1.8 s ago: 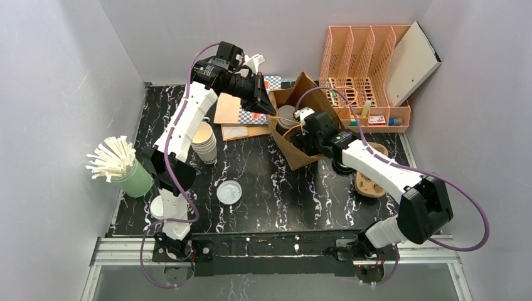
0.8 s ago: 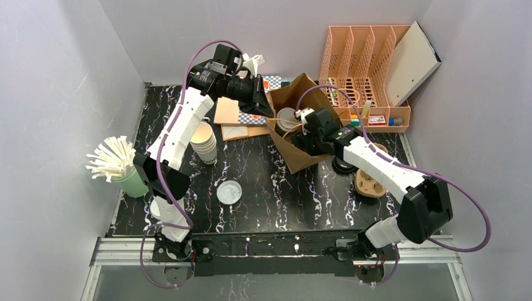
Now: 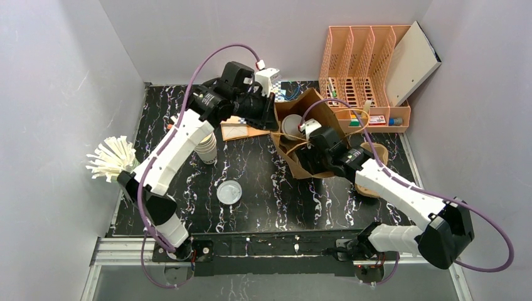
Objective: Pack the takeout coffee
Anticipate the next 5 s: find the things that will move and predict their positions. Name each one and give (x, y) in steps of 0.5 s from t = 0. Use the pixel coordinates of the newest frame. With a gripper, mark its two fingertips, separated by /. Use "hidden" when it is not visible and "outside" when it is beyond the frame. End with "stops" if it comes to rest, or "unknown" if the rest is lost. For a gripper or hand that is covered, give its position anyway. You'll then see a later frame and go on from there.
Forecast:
brown paper bag: (309, 133) (310, 139) (308, 141) (306, 141) (304, 141) (302, 141) (300, 140) (299, 138) (297, 132) (294, 129) (296, 136)
coffee cup with white lid: (293, 126) (295, 126) (294, 126) (293, 126) (291, 126) (291, 125) (290, 124) (288, 123) (285, 121) (283, 122) (284, 131)
robot's left gripper: (278, 127)/(279, 127) (278, 130)/(279, 130) (263, 100)/(285, 112) (270, 77)/(291, 91) (285, 93)/(302, 106) (291, 98)/(302, 107) (299, 96)/(300, 97) (302, 96)/(303, 97) (285, 83)/(294, 87) (253, 80)/(273, 81) (255, 86)/(274, 85)
robot's right gripper: (304, 167)/(320, 158) (305, 166)/(321, 157) (304, 167)/(320, 158) (303, 168)/(318, 158) (302, 168)/(318, 158) (302, 168)/(317, 158) (301, 168)/(316, 157) (301, 166)/(315, 156) (297, 162)/(311, 151) (295, 163)/(310, 152) (298, 169)/(312, 158)

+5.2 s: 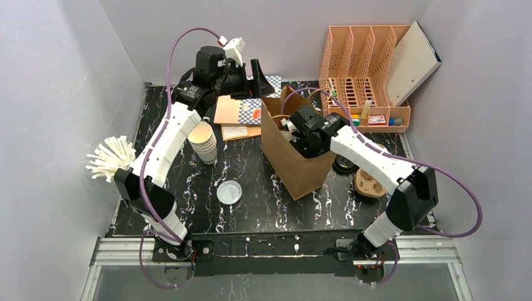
robot's left gripper: (255, 91)/(274, 90) (256, 96)/(274, 95) (258, 99)/(273, 100) (259, 103)/(272, 104) (260, 103)/(272, 104) (259, 102)/(272, 104) (259, 102)/(271, 103) (259, 102)/(272, 104) (262, 103)/(275, 106) (261, 102)/(275, 106) (255, 91)/(272, 95)
robot's right gripper: (298, 172)/(313, 162) (299, 174)/(313, 164) (299, 174)/(313, 165) (298, 173)/(313, 164) (297, 173)/(314, 163) (290, 167)/(310, 155) (291, 156)/(311, 145) (294, 141)/(316, 130) (306, 111)/(332, 102) (309, 92)/(337, 82) (284, 83)/(307, 70)

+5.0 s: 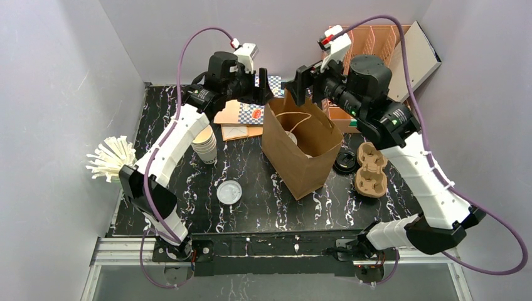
white wrapped straw: (125, 160) (125, 160) (125, 160) (125, 160) hidden hidden hidden hidden hidden (127, 151) (139, 146)
robot's left gripper: (256, 92)/(273, 96) (203, 82)/(230, 78) (167, 102)/(198, 90) (166, 114)/(194, 106) (124, 121)/(141, 111) (114, 132)/(124, 123) (116, 140)/(122, 135) (117, 138)/(118, 137) (99, 119)/(100, 118) (77, 98)/(78, 97) (85, 87)/(86, 86)
robot's right gripper: (286, 82)/(309, 70) (255, 87)/(270, 78) (245, 84)/(259, 78) (229, 107)/(244, 101) (233, 101)/(249, 94) (237, 112)/(251, 105) (236, 109)/(250, 101) (236, 108)/(250, 101) (235, 108)/(249, 100) (226, 113)/(238, 104) (218, 127)/(225, 115)

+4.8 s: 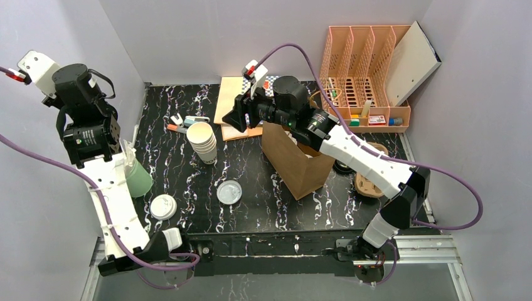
white wrapped straw: hidden (138, 81) (163, 72) (193, 68) (215, 67) (216, 71) (217, 72) (222, 70) (260, 62) (308, 87) (316, 130)
white wrapped straw: (127, 151) (156, 137) (191, 154) stops
robot's left gripper: (73, 96)/(74, 95) (107, 66)/(108, 65) (135, 53)/(135, 52) (158, 42)/(158, 42) (195, 48)/(195, 47) (196, 50)/(197, 50) (196, 51)/(196, 50) (191, 56)/(198, 48) (164, 74)/(181, 62) (162, 111)/(181, 97) (160, 130)/(182, 118)
robot's right gripper: (222, 118)/(232, 108) (219, 132)/(225, 117) (227, 127)/(235, 106) (219, 110)/(225, 90) (206, 84)/(212, 73) (216, 82)/(224, 68) (211, 75)/(214, 69) (215, 67)/(215, 67) (262, 52)/(262, 52) (312, 84)/(312, 84) (302, 104)/(322, 97)

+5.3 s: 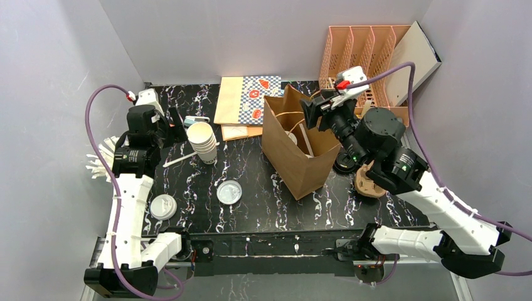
white wrapped straw: (191, 155) (191, 155) (191, 155) (191, 155) (191, 155) (191, 154) (191, 152) (191, 146) (191, 141) stops
robot's left gripper: (157, 136)/(181, 129) (164, 164)/(179, 155) (173, 174)/(180, 153) (183, 164)/(181, 146) (186, 162)/(183, 151) (188, 161)/(186, 156) (188, 156)/(188, 156) (187, 145)/(186, 144) (178, 117)/(176, 113) (182, 138)/(179, 130) (186, 150)/(184, 142)
robot's right gripper: (301, 98)/(320, 90) (313, 111)/(330, 103) (312, 114)/(326, 105) stops

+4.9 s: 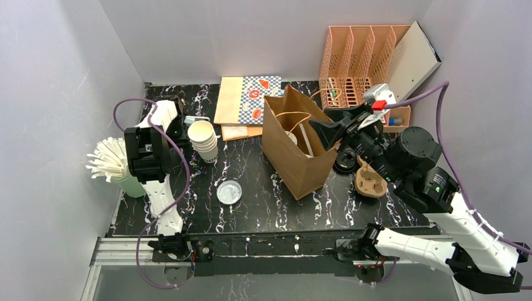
white wrapped straw: (191, 141) (191, 141) (190, 132) (189, 119) (210, 81) (245, 48) (285, 44) (319, 81) (314, 112) (303, 136) (303, 136)
robot's left gripper: (185, 148)/(184, 141) (186, 149)/(184, 142) (185, 146)/(185, 145) (186, 130)/(185, 130) (180, 86)/(179, 85) (231, 40)/(231, 39) (285, 39)/(286, 39) (319, 72)/(320, 73) (311, 83)/(321, 90) (270, 76)/(289, 85) (212, 108)/(239, 111)
robot's right gripper: (310, 118)/(324, 109) (313, 118)/(327, 109) (314, 118)/(328, 109) (314, 119)/(328, 109) (308, 119)/(322, 110) (309, 117)/(323, 108) (322, 111)/(338, 103) (332, 108)/(348, 101) (333, 106)/(350, 100) (324, 109)/(343, 103) (351, 119)/(370, 117)

